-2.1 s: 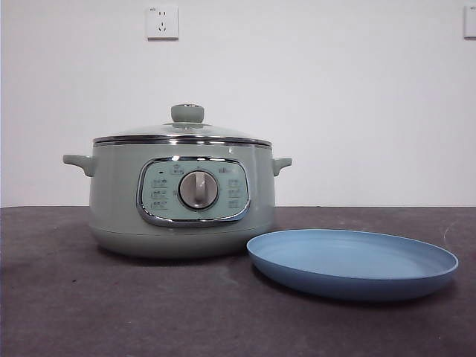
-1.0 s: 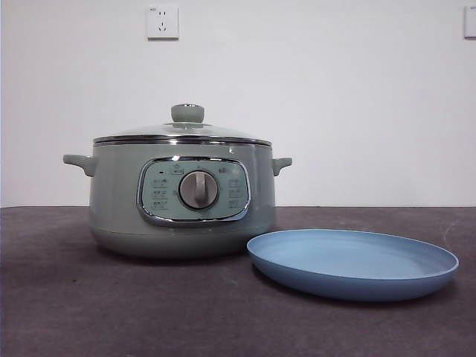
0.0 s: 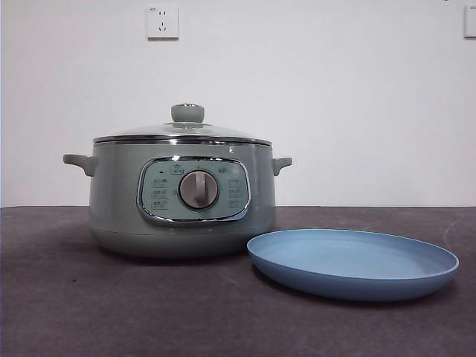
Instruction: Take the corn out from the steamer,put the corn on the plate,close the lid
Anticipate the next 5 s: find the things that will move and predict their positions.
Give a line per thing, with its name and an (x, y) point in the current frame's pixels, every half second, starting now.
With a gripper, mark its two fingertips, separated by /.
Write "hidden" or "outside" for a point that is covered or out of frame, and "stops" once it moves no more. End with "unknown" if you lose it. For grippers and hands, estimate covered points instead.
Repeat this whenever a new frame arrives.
glass lid with green knob: (183, 132) (183, 132) (183, 132) (183, 132) (183, 132) (180, 121) (175, 95) (128, 17) hidden hidden hidden
left gripper: outside (113, 40)/(156, 18) (156, 89)/(201, 73) (166, 120)/(211, 114) (170, 123)/(210, 120) (171, 108)/(204, 107) (162, 76)/(198, 76) outside outside outside outside
right gripper: outside outside outside outside outside outside (409, 0)/(442, 2) (352, 0)/(389, 11) (240, 2)/(290, 53) (163, 75)/(224, 105) (155, 181)/(216, 190)

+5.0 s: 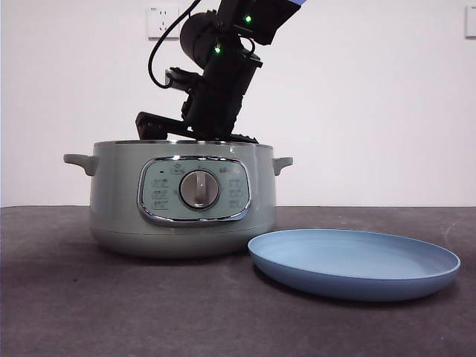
glass lid with green knob: hidden hidden hidden hidden hidden hidden (108, 12) (147, 56) (176, 101) (182, 121) (183, 127)
yellow corn cob: hidden hidden (291, 24) (389, 94) (367, 224) (362, 250) (362, 250) (359, 250) stops
left gripper: outside outside outside outside outside outside outside (134, 34)/(176, 30) (165, 84)/(200, 83) (172, 107)/(205, 105) (174, 115)/(207, 114)
right gripper: (155, 181)/(217, 190) (162, 188)/(192, 191) (259, 34)/(293, 28) (349, 105)/(384, 97) (328, 223)/(362, 217) (319, 233)/(363, 232) (321, 133)/(390, 159) (355, 4)/(425, 45) outside outside outside

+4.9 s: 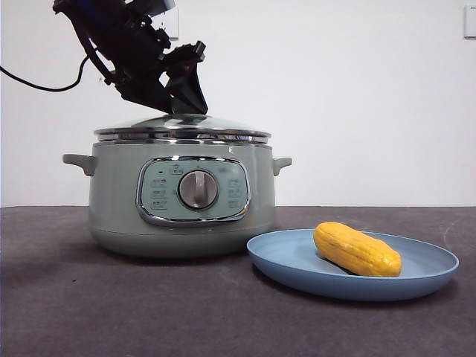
left gripper: (173, 113)/(206, 112) (175, 119)/(208, 117) (174, 121)/(207, 120) (174, 121)/(207, 120) (163, 97)/(209, 90) (109, 1)/(152, 0) outside outside outside outside outside

